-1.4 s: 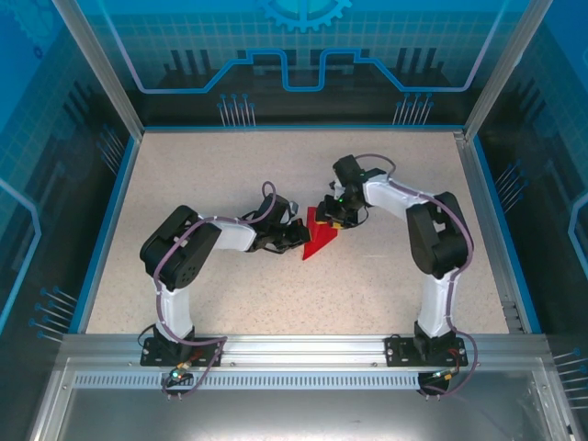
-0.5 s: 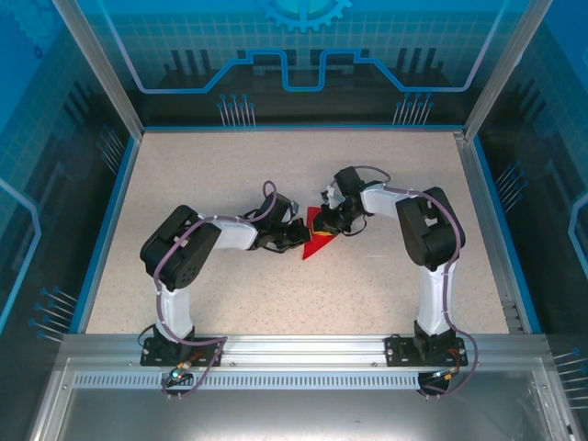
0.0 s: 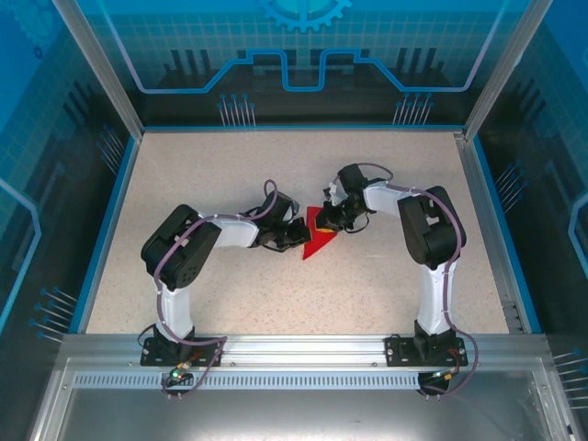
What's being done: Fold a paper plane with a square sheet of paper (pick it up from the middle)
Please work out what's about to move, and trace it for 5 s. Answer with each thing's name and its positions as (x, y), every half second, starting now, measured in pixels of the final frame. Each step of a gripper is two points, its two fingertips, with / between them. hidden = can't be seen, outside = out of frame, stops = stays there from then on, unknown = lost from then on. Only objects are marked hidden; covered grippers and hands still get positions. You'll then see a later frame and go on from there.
robot's left gripper: (309, 240)/(309, 239) (308, 240)/(308, 240) (309, 240)/(309, 240) (309, 240)/(309, 240) (309, 240)/(309, 240) (309, 237)/(311, 237) (315, 236)/(317, 235) (310, 248)/(311, 248) (310, 250)/(311, 249) (310, 249)/(312, 249) (309, 255)/(310, 254)
robot's right gripper: (316, 229)/(318, 229) (318, 224)/(319, 224) (328, 206)/(329, 206) (330, 195)/(331, 195) (317, 226)/(317, 226) stops

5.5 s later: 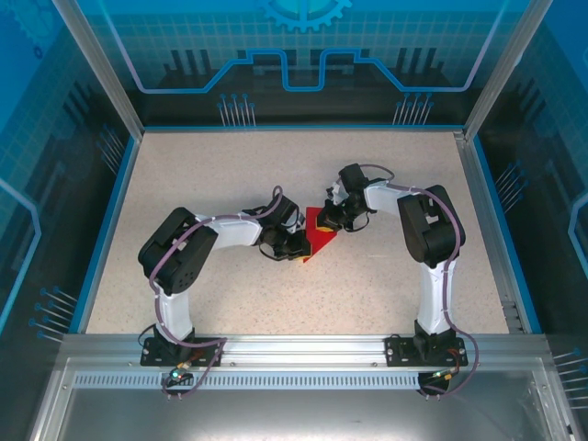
robot's left gripper: (308, 257)/(309, 256) (307, 259)/(308, 258) (303, 266)/(304, 266) (306, 249)/(307, 249) (316, 238)/(316, 238) (313, 243)/(313, 243) (302, 263)/(302, 263) (315, 240)/(315, 239) (314, 245)/(314, 245) (307, 255)/(307, 255) (307, 255)/(307, 255)

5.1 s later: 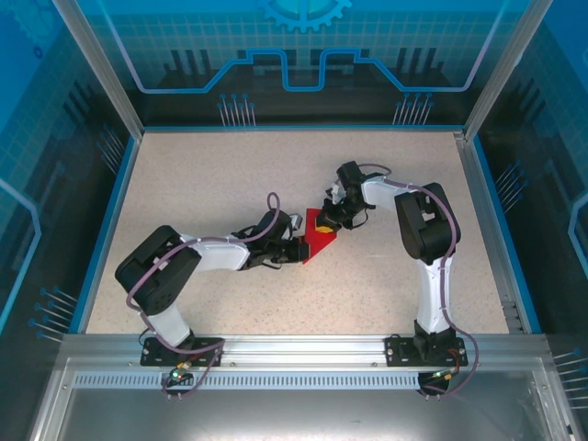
robot's left gripper: (308, 253)/(308, 253) (307, 255)/(307, 255) (307, 255)/(307, 255) (307, 255)/(307, 255) (307, 256)/(307, 256) (307, 256)/(307, 256) (304, 253)/(309, 252) (285, 225)/(299, 219) (279, 229)/(298, 220) stops
robot's right gripper: (317, 230)/(318, 231) (317, 230)/(317, 230) (309, 238)/(309, 238) (311, 243)/(311, 243) (319, 230)/(319, 230) (327, 214)/(327, 214) (339, 195)/(344, 199) (319, 212)/(329, 218) (318, 219)/(328, 224) (311, 217)/(316, 221) (310, 215)/(310, 215)

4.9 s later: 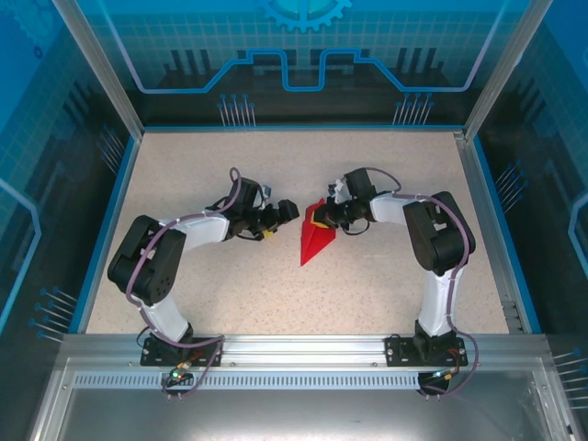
red folded paper: (317, 231) (308, 205) (304, 190) (306, 189) (289, 190) (276, 197) (288, 210) (293, 216) (292, 216) (294, 220) (296, 222)
robot's left gripper: (276, 229)/(297, 216) (286, 214)/(301, 201) (295, 206)/(302, 198) (297, 202)/(298, 200) (284, 202)/(288, 201) (264, 207)/(268, 208) (280, 221)/(296, 225) (245, 214)/(268, 204) (228, 228)/(250, 212) (229, 227)/(250, 211) (235, 226)/(257, 209)
robot's right gripper: (312, 221)/(312, 222) (304, 184)/(304, 184) (302, 180)/(302, 181) (304, 180)/(305, 181) (329, 177)/(343, 186) (344, 194)/(362, 204) (347, 195)/(365, 205) (295, 206)/(312, 209) (267, 224)/(281, 225) (277, 239)/(289, 236) (292, 238)/(304, 233)

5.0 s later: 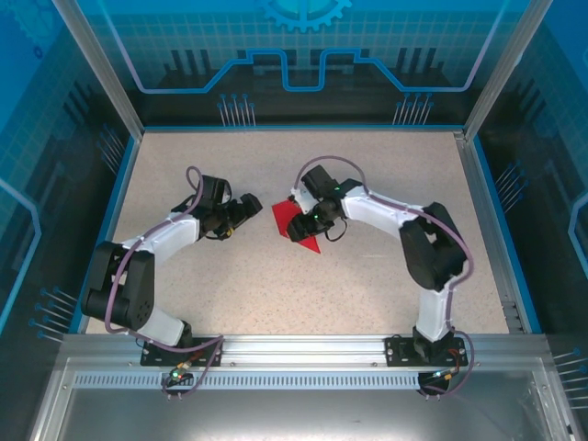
robot's left gripper: (235, 226)/(257, 209) (242, 224)/(263, 208) (247, 228)/(268, 211) (262, 234)/(282, 218) (282, 233)/(294, 221) (287, 228)/(295, 220) (289, 228)/(293, 224) stops
robot's right gripper: (292, 238)/(304, 233) (290, 228)/(303, 227) (291, 233)/(305, 233) (297, 228)/(309, 230) (300, 224)/(311, 229) (301, 224)/(311, 229) (302, 225)/(311, 229) (305, 221)/(317, 221) (301, 238)/(311, 231) (299, 235)/(306, 228) (300, 234)/(302, 231)

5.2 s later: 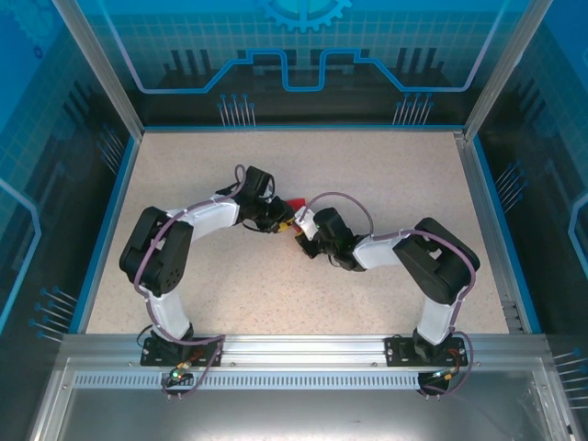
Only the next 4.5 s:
robot's left gripper: (289, 224)/(294, 220) (272, 214)/(282, 203) (286, 216)/(292, 210) (289, 218)/(295, 213) (293, 219)/(298, 214) (294, 225)/(299, 221) stops

